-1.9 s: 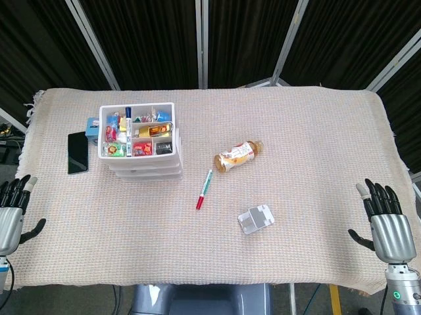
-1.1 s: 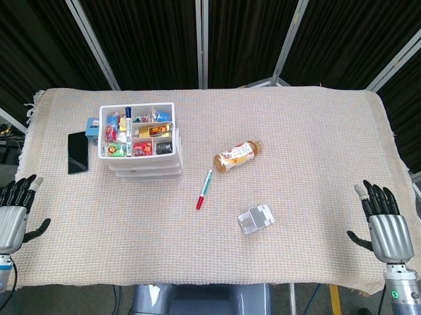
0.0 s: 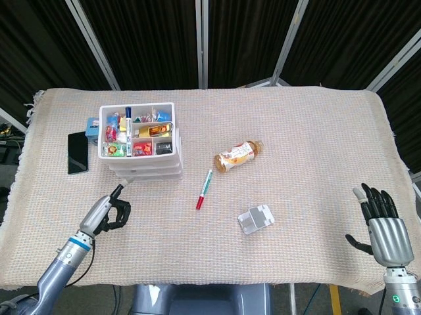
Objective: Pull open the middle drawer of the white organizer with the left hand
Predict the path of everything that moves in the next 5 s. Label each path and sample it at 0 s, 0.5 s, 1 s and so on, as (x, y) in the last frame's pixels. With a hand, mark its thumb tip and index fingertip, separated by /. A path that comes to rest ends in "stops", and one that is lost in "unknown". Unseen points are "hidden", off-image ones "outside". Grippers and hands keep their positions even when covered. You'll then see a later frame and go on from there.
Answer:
left robot hand: (109, 227)/(128, 180) (118, 216)/(137, 169) (126, 211)/(144, 167) (132, 209)/(149, 165) (136, 210)/(153, 166) (138, 212)/(156, 168) (135, 215)/(152, 174) (127, 221)/(144, 179) (112, 227)/(128, 181) (106, 217)/(121, 173) (109, 211)/(124, 168)
right robot hand: (347, 236)/(355, 189) (348, 236)/(357, 189) (348, 236)/(356, 189) (347, 236)/(354, 190) (346, 237)/(353, 191) (345, 238)/(351, 191) (345, 238)/(351, 192) (345, 238)/(351, 192) (343, 240)/(348, 193) (342, 241)/(346, 194) (341, 241)/(344, 195)

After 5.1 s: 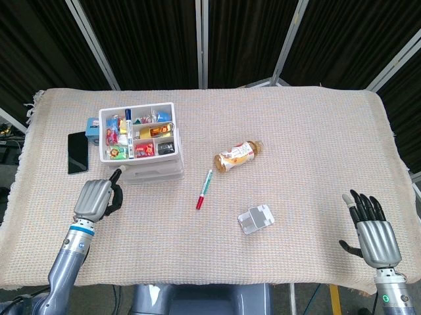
translucent middle drawer: (145, 169) (144, 175) (145, 177) (144, 180) (145, 180) (145, 185) stops
small dark green packet: hidden (122, 172) (123, 176) (122, 180) (124, 182) (125, 190) stops
left robot hand: (110, 210)/(124, 167) (111, 210)/(127, 182) (111, 216)/(128, 186) (109, 220)/(130, 195) (109, 224)/(132, 194) (111, 235)/(135, 205) (112, 234)/(133, 204) (124, 224)/(130, 193) (119, 221)/(126, 196) (115, 201)/(119, 190) (122, 194)/(121, 186)
right robot hand: (341, 242)/(344, 196) (340, 242)/(343, 196) (339, 243)/(342, 196) (339, 243)/(341, 196) (339, 243)/(341, 196) (339, 243)/(341, 196) (338, 243)/(340, 198) (337, 243)/(340, 198) (337, 244)/(339, 198) (336, 245)/(338, 199) (334, 246)/(335, 200)

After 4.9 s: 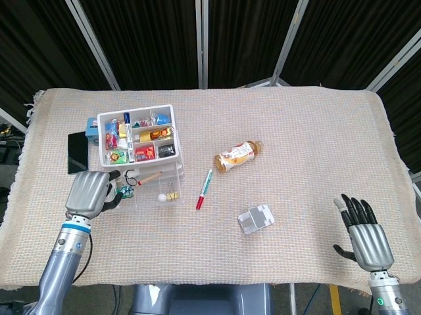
small dark green packet: (124, 192) (124, 192) hidden hidden hidden hidden hidden hidden hidden (135, 189) (136, 190)
left robot hand: (121, 194)/(120, 187) (126, 195)/(126, 184) (129, 194)/(133, 183) (130, 193)/(135, 183) (131, 192)/(135, 183) (131, 192)/(134, 184) (131, 192)/(134, 185) (132, 192)/(134, 185) (132, 192)/(135, 186) (137, 195)/(136, 186) (136, 196)/(136, 185)

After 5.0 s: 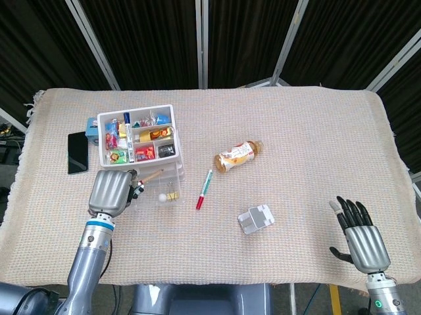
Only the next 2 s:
small dark green packet: (136, 190) (133, 190) (121, 192) (109, 199) hidden
left robot hand: (136, 196)/(136, 185) (134, 196)/(134, 183) (120, 198)/(119, 188) (103, 204)/(102, 196) (87, 207)/(91, 199)

